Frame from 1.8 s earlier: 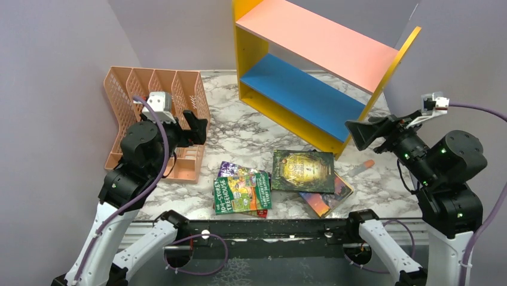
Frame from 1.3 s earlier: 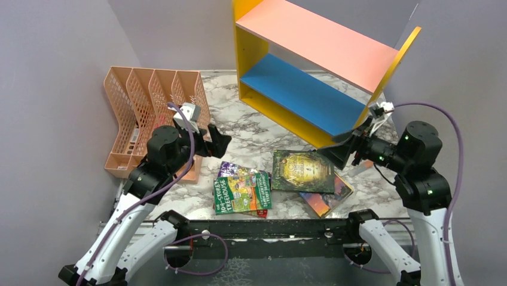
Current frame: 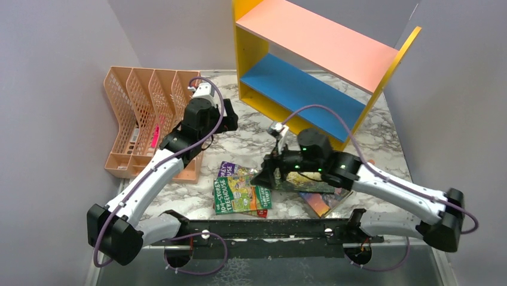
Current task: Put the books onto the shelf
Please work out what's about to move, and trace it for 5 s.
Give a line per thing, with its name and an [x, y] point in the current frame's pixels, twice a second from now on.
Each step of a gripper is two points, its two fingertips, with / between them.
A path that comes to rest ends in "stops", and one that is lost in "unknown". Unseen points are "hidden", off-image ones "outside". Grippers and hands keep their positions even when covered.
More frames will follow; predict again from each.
green 104-Storey Treehouse book: [242, 194] [242, 194] [243, 191] [244, 188] [241, 183] [237, 177] [237, 174] [237, 175] [232, 148] [240, 117] [246, 96]
robot's left gripper: [214, 118]/[236, 116] [200, 135]/[221, 129] [197, 138]/[217, 132] [195, 139]/[216, 132] [191, 151]/[211, 141] [181, 160]/[201, 147] [208, 172]/[223, 161] [222, 165]/[224, 163] [223, 136]/[226, 135] [232, 98]/[234, 98] [232, 80]/[234, 79]
robot's right gripper: [252, 180]/[262, 165] [240, 217]/[245, 193] [243, 217]/[244, 194] [245, 200]/[245, 192] [239, 202]/[241, 194] [227, 188]/[232, 181] [222, 179]/[229, 175] [220, 186]/[229, 179] [234, 159]/[251, 151] [259, 126]/[271, 125] [260, 120]/[263, 126]

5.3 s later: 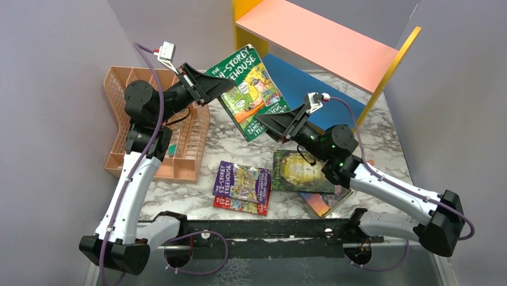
green 104-Storey Treehouse book: [248, 92] [246, 96] [244, 96] [250, 92] [262, 87] [274, 81] [272, 80] stops
robot's left gripper: [233, 80]/[233, 80] [228, 99]/[232, 95] [231, 102]/[231, 101] [230, 91]/[231, 89] [264, 90]/[266, 88] [267, 84]/[269, 82] [261, 81]/[263, 78] [245, 89]/[257, 75] [246, 85]/[256, 76] [249, 85]/[254, 81] [244, 89]/[256, 80]
robot's right gripper: [257, 116]/[255, 120] [257, 116]/[256, 118] [251, 118]/[251, 120] [275, 129]/[278, 131] [292, 129]/[296, 122] [285, 132]/[292, 126] [281, 136]/[287, 131] [282, 139]/[289, 133] stops

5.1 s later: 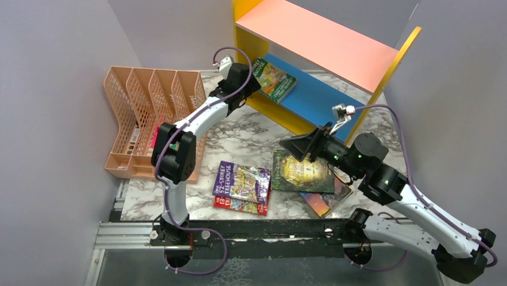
purple 52-Storey Treehouse book: [242, 182] [242, 182] [242, 182] [242, 182] [240, 190] [234, 179] [235, 160] [240, 149] [246, 139] [253, 126] [259, 106]
robot's left gripper: [241, 92]/[256, 83] [224, 96]/[245, 92] [202, 121]/[225, 121] [203, 132]/[225, 129] [205, 137]/[226, 133] [208, 163]/[226, 154] [208, 163]/[225, 152] [222, 150]/[233, 141] [233, 145]/[233, 144] [244, 122]/[245, 121] [251, 102]/[252, 101]
robot's right gripper: [281, 141]/[290, 137] [262, 158]/[275, 152] [239, 173]/[251, 164] [238, 178]/[247, 166] [240, 176]/[241, 176] [240, 169]/[241, 169] [243, 146]/[243, 146] [254, 133]/[254, 133] [256, 134]/[257, 134] [264, 135]/[273, 136] [273, 130]/[272, 138]

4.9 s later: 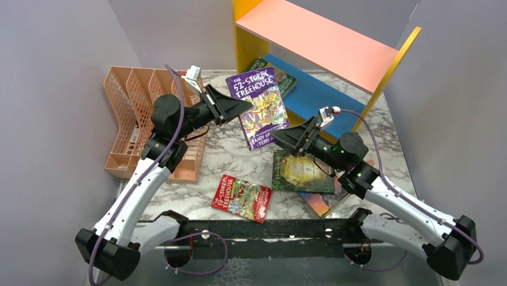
purple 52-Storey Treehouse book: [258, 108] [259, 107] [259, 111] [258, 106] [262, 84] [274, 65] [271, 66] [268, 72] [268, 72] [269, 72] [270, 76]
robot's left gripper: [251, 104]/[251, 103] [249, 104]/[249, 103] [246, 120]/[248, 119] [246, 116]/[247, 115] [256, 89]/[257, 87] [271, 69]/[272, 68] [268, 72]/[269, 71] [265, 79]/[265, 77] [264, 79]/[265, 78] [267, 78]/[268, 77] [261, 84]/[263, 80]
robot's right gripper: [272, 132]/[274, 140] [280, 128]/[279, 129] [276, 129]/[275, 131] [278, 130]/[282, 135] [307, 123]/[314, 122] [310, 123]/[319, 123] [312, 123]/[321, 122] [310, 124]/[320, 124] stops

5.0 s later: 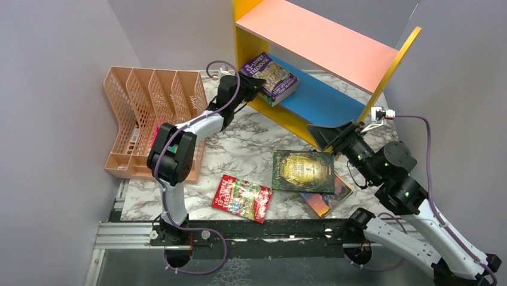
robot's left gripper: [261, 84]/[263, 80] [246, 87]/[256, 73] [254, 94]/[266, 80] [260, 95]/[270, 84] [265, 95]/[271, 86] [259, 97]/[272, 85] [239, 89]/[258, 84] [232, 155]/[250, 152] [187, 127]/[210, 118] [181, 129]/[205, 120] [182, 133]/[206, 125]
robot's right gripper: [307, 125]/[317, 125] [296, 126]/[308, 127] [292, 129]/[304, 131] [292, 131]/[304, 133] [291, 132]/[304, 134] [291, 134]/[303, 135] [284, 135]/[300, 133] [275, 163]/[288, 158] [245, 188]/[255, 178] [236, 192]/[246, 182] [240, 191]/[247, 183]

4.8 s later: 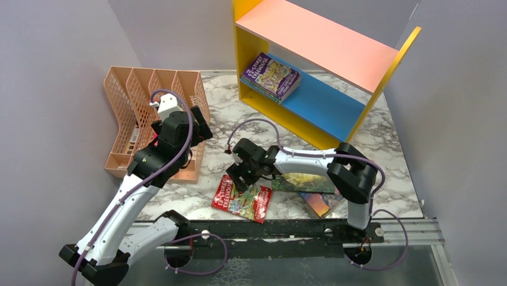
red 13-Storey Treehouse book: [242, 198] [239, 201] [245, 188] [254, 167] [255, 159] [256, 150] [254, 132] [249, 108] [267, 81] [276, 64] [272, 64]
robot's left gripper: [182, 132]/[206, 124] [185, 138]/[209, 130] [199, 152]/[220, 144] [208, 156]/[228, 150] [231, 155]/[246, 152] [246, 150]/[249, 151] [248, 148]/[248, 148] [245, 116]/[246, 115] [265, 81]/[265, 80] [273, 69]/[274, 68] [269, 67]/[269, 66]
robot's right gripper: [238, 190]/[249, 179] [243, 186]/[243, 186] [250, 171]/[250, 171] [263, 153]/[264, 153] [268, 144]/[268, 144] [273, 137]/[273, 137] [273, 128]/[277, 128] [286, 124]/[298, 119] [297, 132]/[305, 122] [293, 131]/[301, 121] [289, 130]/[298, 121]

